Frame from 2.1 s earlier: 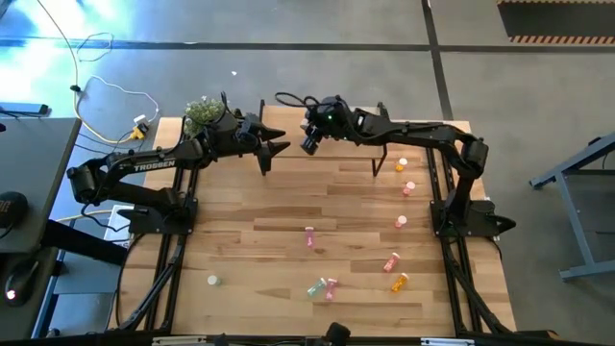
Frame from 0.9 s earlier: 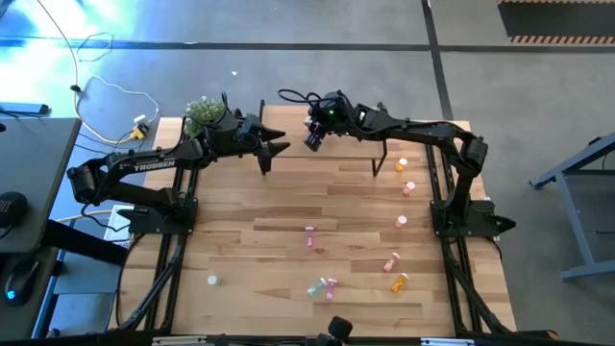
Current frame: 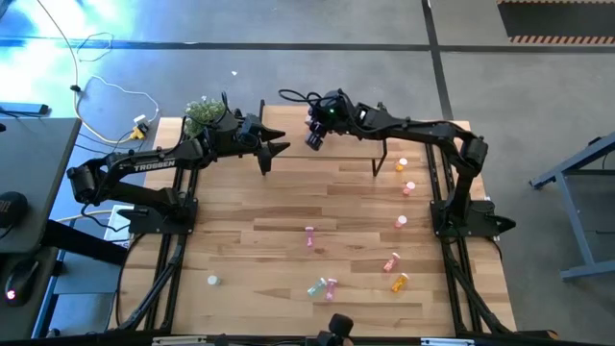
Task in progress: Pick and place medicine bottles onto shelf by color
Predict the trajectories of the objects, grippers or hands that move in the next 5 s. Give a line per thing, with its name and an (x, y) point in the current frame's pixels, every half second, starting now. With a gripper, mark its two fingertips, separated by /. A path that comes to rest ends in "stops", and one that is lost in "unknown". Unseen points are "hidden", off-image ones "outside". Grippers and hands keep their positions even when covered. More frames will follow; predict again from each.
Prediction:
robot's left gripper: (286, 135)/(290, 144) (286, 135)/(290, 144) (286, 135)/(290, 144) (279, 146)/(283, 155) (272, 166)/(274, 176) (270, 175)/(272, 186) stops
robot's right gripper: (306, 122)/(310, 116) (305, 122)/(311, 114) (305, 117)/(310, 109) (310, 123)/(316, 115) (325, 174)/(330, 165) (352, 222)/(358, 213) (383, 228)/(391, 222) (391, 226)/(402, 222) (391, 228)/(404, 229) (391, 228)/(404, 228) (391, 221)/(404, 221)

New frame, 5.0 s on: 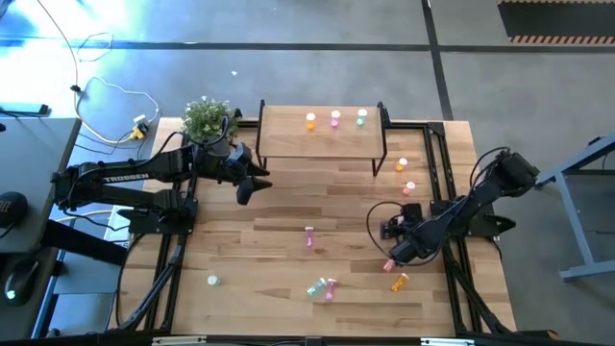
coral medicine bottle: (400, 222) (400, 222) (385, 228) (356, 217) (331, 193) (313, 180) (307, 183) (301, 186) (298, 187) stops
robot's left gripper: (270, 174)/(272, 184) (270, 174)/(272, 184) (271, 175)/(273, 185) (274, 176)/(274, 186) (279, 179)/(278, 190) (280, 178)/(279, 188) (284, 187)/(283, 197) (287, 192)/(286, 199) stops
robot's right gripper: (391, 221)/(404, 221) (394, 221)/(400, 221) (381, 231)/(386, 230) (346, 223)/(350, 220) (318, 193)/(320, 189) (300, 194)/(300, 189) (287, 196)/(287, 191) (288, 196)/(288, 192) (289, 197)/(290, 193) (288, 195)/(288, 191) (287, 192)/(288, 188)

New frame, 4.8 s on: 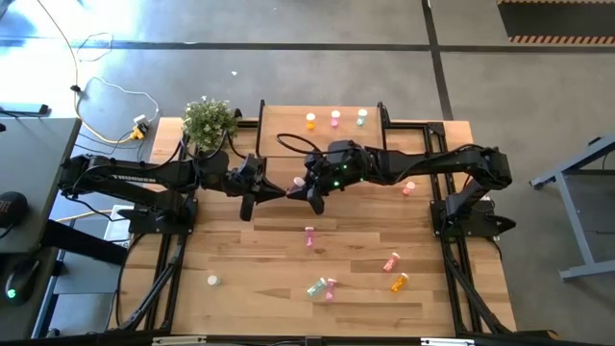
coral medicine bottle: (296, 185) (293, 182) (292, 180) (294, 179) (300, 181) (296, 183) (296, 184) (297, 183) (297, 181) (293, 162) (285, 131)
robot's left gripper: (287, 195)/(287, 195) (287, 195)/(287, 195) (287, 195)/(287, 195) (287, 195)/(286, 200) (290, 176)/(289, 187) (300, 177)/(300, 188) (303, 177)/(302, 187) (303, 180)/(302, 185) (303, 179)/(303, 184) (299, 155)/(301, 161) (288, 125)/(292, 129)
robot's right gripper: (287, 193)/(288, 189) (286, 189)/(287, 186) (285, 188)/(287, 185) (289, 190)/(291, 186) (296, 190)/(297, 186) (293, 194)/(293, 190) (294, 195)/(294, 190) (294, 195)/(295, 190) (295, 195)/(296, 188) (305, 177)/(308, 167) (322, 141)/(326, 131)

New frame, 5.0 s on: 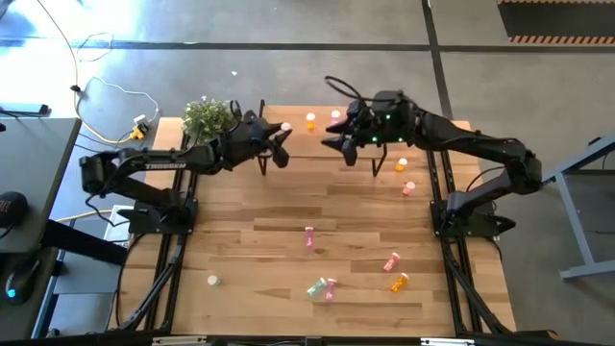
robot's left gripper: (288, 125)/(292, 129) (285, 118)/(290, 121) (281, 117)/(286, 121) (281, 117)/(285, 120) (280, 118)/(287, 122) (278, 117)/(287, 122) (277, 114)/(288, 120) (278, 108)/(290, 114) (272, 86)/(285, 93) (273, 122)/(278, 133) (275, 176)/(276, 188)
robot's right gripper: (322, 141)/(326, 131) (326, 132)/(331, 122) (327, 130)/(332, 120) (327, 130)/(332, 120) (327, 130)/(332, 120) (327, 130)/(332, 120) (327, 130)/(332, 120) (327, 130)/(332, 120) (331, 128)/(337, 118) (342, 148)/(349, 140) (364, 175)/(375, 170)

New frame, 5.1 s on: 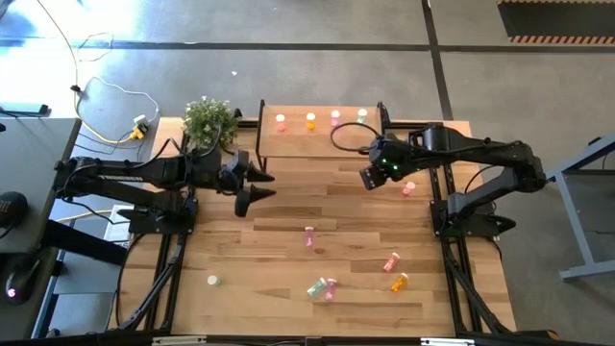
robot's left gripper: (275, 182)/(276, 194) (273, 201)/(271, 215) (270, 214)/(266, 229) (265, 215)/(263, 229) (266, 211)/(265, 225) (266, 210)/(266, 223) stops
robot's right gripper: (371, 178)/(383, 173) (376, 205)/(390, 202) (362, 242)/(376, 241) (335, 275)/(349, 275) (327, 296)/(341, 297) (328, 290)/(341, 292) (328, 282)/(341, 284) (326, 287)/(339, 289) (327, 291)/(340, 293) (329, 294)/(339, 296) (331, 297)/(336, 297)

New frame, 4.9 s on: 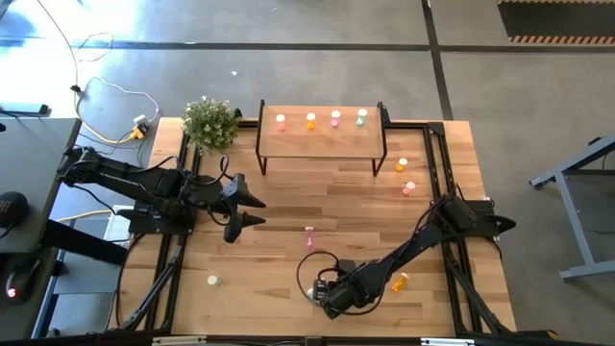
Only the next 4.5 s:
pink medicine bottle: (330, 288) (316, 276) (291, 244) (279, 215) (313, 188) (358, 161) (378, 149) (358, 154) (342, 152) (336, 141)
robot's left gripper: (266, 207)/(266, 221) (268, 202)/(267, 215) (266, 199)/(264, 210) (269, 193)/(267, 204) (272, 172)/(269, 184) (271, 163)/(269, 174) (267, 140)/(271, 150) (261, 122)/(268, 133) (259, 116)/(267, 128) (259, 115)/(267, 128)
robot's right gripper: (332, 296)/(337, 297) (311, 281)/(316, 281) (288, 249)/(292, 246) (283, 217)/(286, 213) (311, 174)/(315, 170) (373, 140)/(379, 138) (370, 150)/(374, 149) (347, 158)/(352, 155) (330, 152)/(335, 151) (331, 138)/(336, 137)

